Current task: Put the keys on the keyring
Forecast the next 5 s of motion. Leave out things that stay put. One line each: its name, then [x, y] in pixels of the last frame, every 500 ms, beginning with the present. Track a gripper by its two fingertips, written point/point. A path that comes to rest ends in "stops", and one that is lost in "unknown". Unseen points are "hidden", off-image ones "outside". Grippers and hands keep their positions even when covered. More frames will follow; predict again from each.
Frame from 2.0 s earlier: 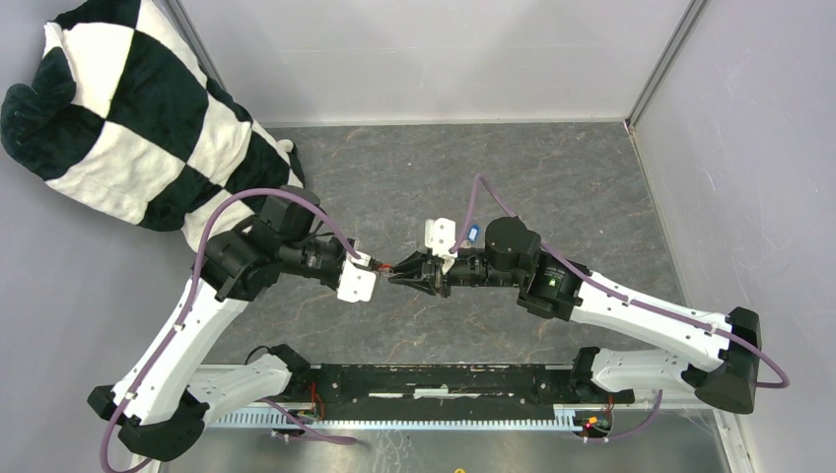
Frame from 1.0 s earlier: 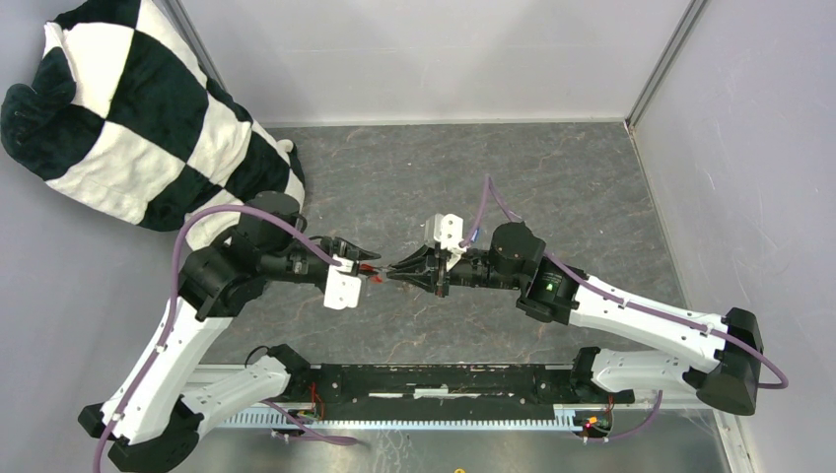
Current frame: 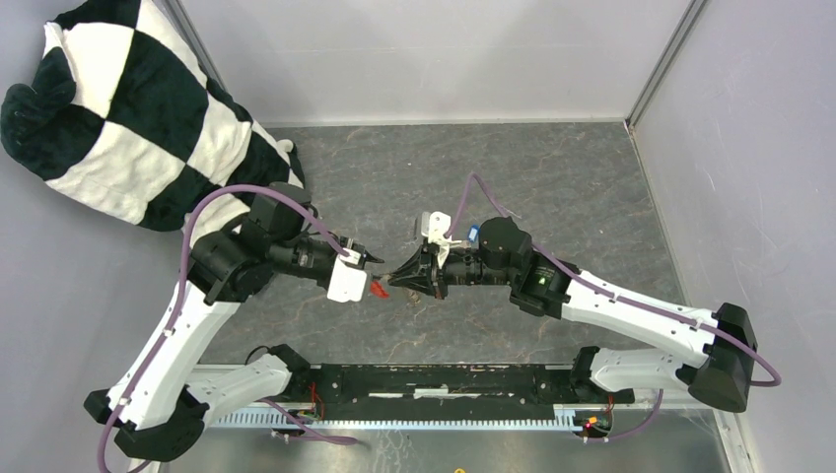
metal keyring holder with red grip: [393, 289] [394, 291] [394, 293] [394, 295] [394, 298] [394, 301] [393, 305] [390, 310] stops
robot's left gripper: [384, 264]/[381, 277] [385, 267]/[382, 278] [385, 267]/[384, 271] [384, 268]/[383, 271] [384, 273]/[380, 283] [382, 272]/[381, 277] [382, 281]/[382, 281] [381, 285]/[381, 285] [381, 293]/[381, 293] [390, 297]/[390, 297] [391, 290]/[391, 290]
robot's right gripper: [390, 278]/[390, 278] [389, 277]/[389, 277] [390, 277]/[390, 277] [388, 280]/[388, 280] [388, 284]/[388, 283] [388, 287]/[388, 287] [387, 288]/[387, 288] [387, 292]/[387, 292] [386, 298]/[386, 298] [388, 297]/[388, 296] [395, 294]/[395, 294]

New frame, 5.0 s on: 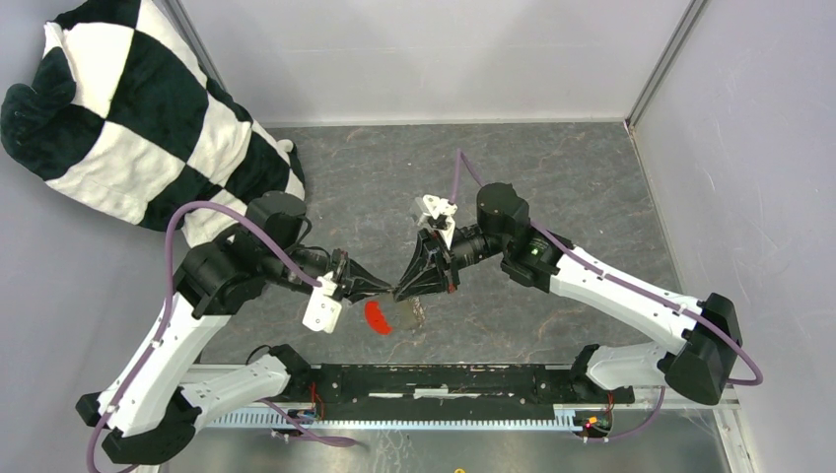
metal keyring holder with red grip: [393, 314] [396, 318] [394, 322] [393, 326] [392, 327] [391, 328] [390, 330] [389, 332] [388, 334] [391, 333] [400, 326]

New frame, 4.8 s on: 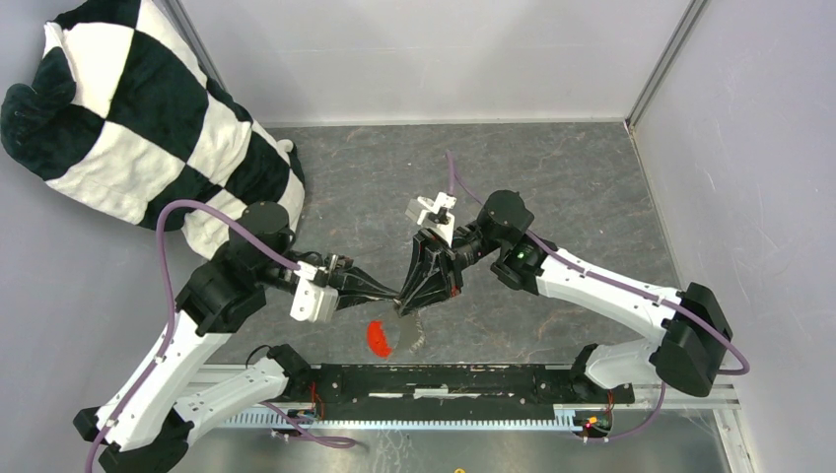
metal keyring holder with red grip: [395, 333] [411, 310] [414, 301] [423, 295] [429, 286] [434, 279] [430, 281] [421, 289] [426, 288] stops
robot's left gripper: [401, 297]/[401, 297] [408, 286]/[408, 286] [413, 269]/[413, 269] [418, 261]/[418, 261] [420, 257]/[420, 257] [421, 254]/[421, 272] [416, 251]/[417, 267] [413, 264]/[413, 269] [406, 260]/[407, 265] [410, 274]/[410, 277] [411, 275]/[411, 279]
robot's right gripper: [397, 311]/[396, 309] [413, 287]/[403, 262] [434, 267]/[431, 233] [425, 264]/[423, 241] [420, 259]/[419, 252] [424, 257]/[424, 257] [419, 257]/[419, 257] [416, 264]/[416, 264] [418, 266]/[418, 266] [413, 265]/[413, 265] [411, 263]/[411, 263]

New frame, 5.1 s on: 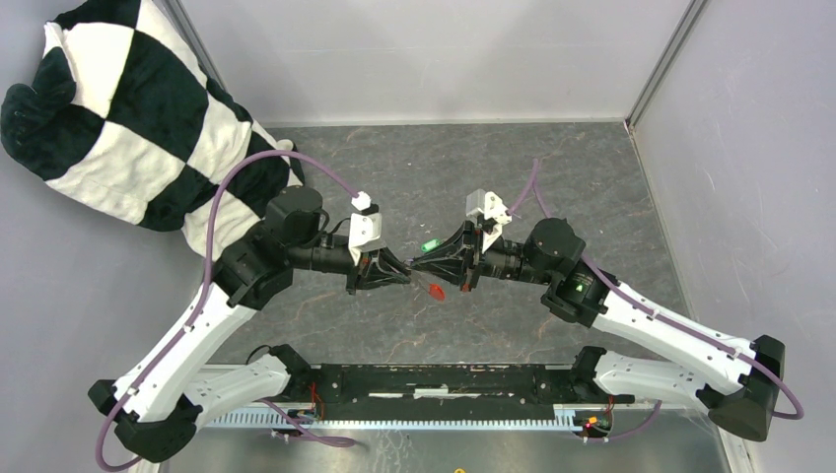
metal keyring holder with red grip: [427, 284] [423, 291] [419, 297] [415, 300] [416, 297] [411, 302] [409, 304] [409, 301] [427, 287] stops
robot's left gripper: [412, 275]/[412, 279] [412, 271]/[412, 277] [414, 267]/[414, 272] [413, 274]/[413, 274] [410, 276]/[410, 276] [407, 279]/[407, 279] [406, 280]/[406, 280] [405, 279]/[405, 279] [404, 263]/[402, 279] [420, 257]/[419, 272] [427, 259]/[424, 277]
robot's right gripper: [411, 263]/[411, 263] [413, 263]/[413, 263] [414, 265]/[414, 265] [414, 268]/[416, 253] [412, 274]/[411, 262] [408, 270]/[407, 263] [405, 270]/[405, 266] [403, 269]/[403, 269] [422, 258]/[422, 258] [430, 254]/[430, 254] [434, 251]/[434, 251]

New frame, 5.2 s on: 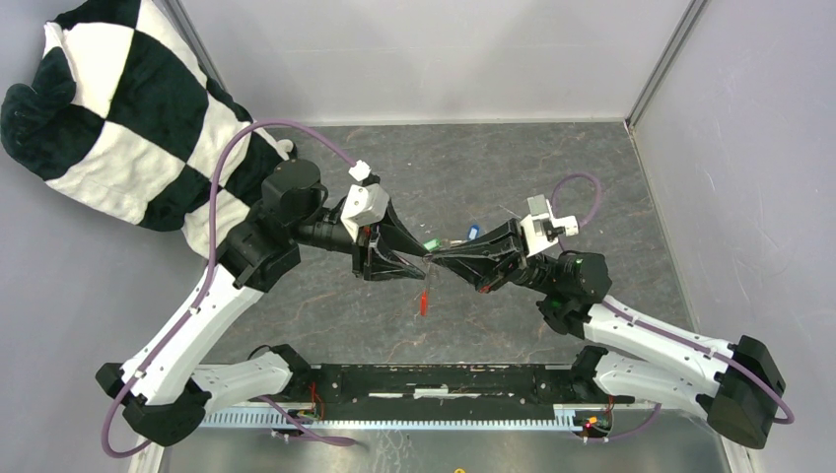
robot's left gripper: [430, 256]/[426, 274] [429, 261]/[428, 264] [425, 265]/[425, 265] [423, 270]/[423, 270] [419, 277]/[419, 277] [419, 277]/[419, 277] [419, 277]/[419, 277] [419, 277]/[419, 277] [418, 276]/[418, 276] [419, 266]/[417, 282] [427, 270]/[425, 282]
robot's right gripper: [431, 253]/[431, 253] [430, 253]/[430, 253] [426, 254]/[426, 254] [413, 242]/[414, 223] [418, 263]/[417, 252] [419, 267]/[417, 251] [424, 266]/[422, 249] [420, 273]/[418, 259] [417, 269]/[417, 269] [426, 260]/[426, 260] [426, 264]/[426, 264]

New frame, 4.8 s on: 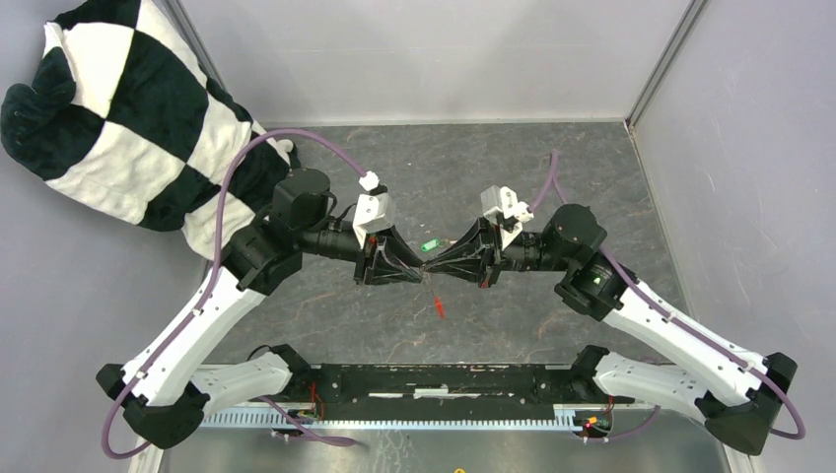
robot's left gripper: [424, 266]/[422, 278] [429, 269]/[427, 281] [425, 268]/[423, 281] [433, 267]/[432, 275] [435, 268]/[434, 276] [435, 271]/[435, 274] [431, 272]/[428, 284] [431, 274]/[430, 276] [430, 274]/[430, 274] [421, 282]/[421, 282] [419, 284]/[419, 284]
robot's right gripper: [426, 263]/[426, 263] [432, 263]/[432, 263] [441, 263]/[441, 263] [438, 263]/[438, 263] [434, 264]/[434, 264] [432, 265]/[432, 265] [434, 266]/[434, 266] [432, 266]/[432, 266] [429, 268]/[429, 263] [426, 266]/[426, 252] [425, 283]/[424, 274]

